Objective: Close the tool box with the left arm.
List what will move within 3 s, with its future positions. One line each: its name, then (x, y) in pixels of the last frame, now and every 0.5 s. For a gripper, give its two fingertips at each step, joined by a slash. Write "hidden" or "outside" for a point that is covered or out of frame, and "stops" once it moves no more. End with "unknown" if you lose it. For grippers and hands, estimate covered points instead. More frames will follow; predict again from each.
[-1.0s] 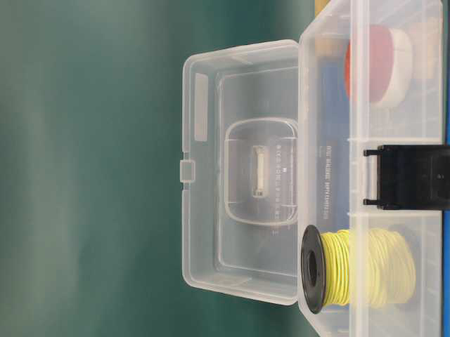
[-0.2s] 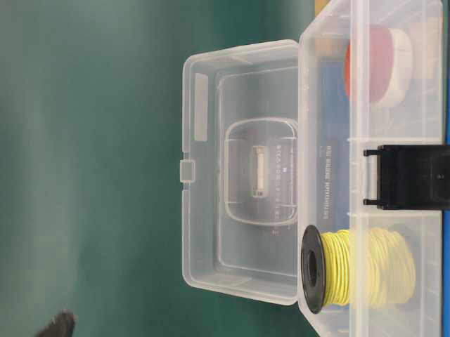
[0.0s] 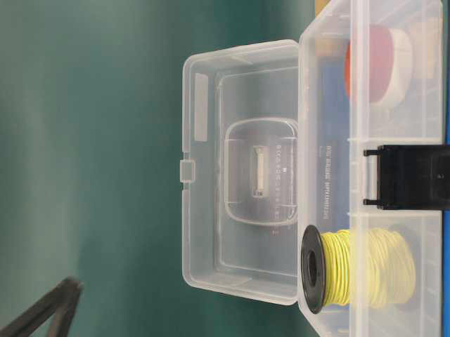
clear plastic toolbox lid: (243, 172) (243, 172) (243, 172) (233, 172) (224, 173) (231, 170) (278, 169)
black robot gripper: (80, 284)/(72, 278) (151, 235)/(146, 231) (211, 219)/(207, 214) (189, 228)/(184, 222) (168, 236)/(162, 229) (187, 286)/(176, 260) (168, 323)/(159, 301)

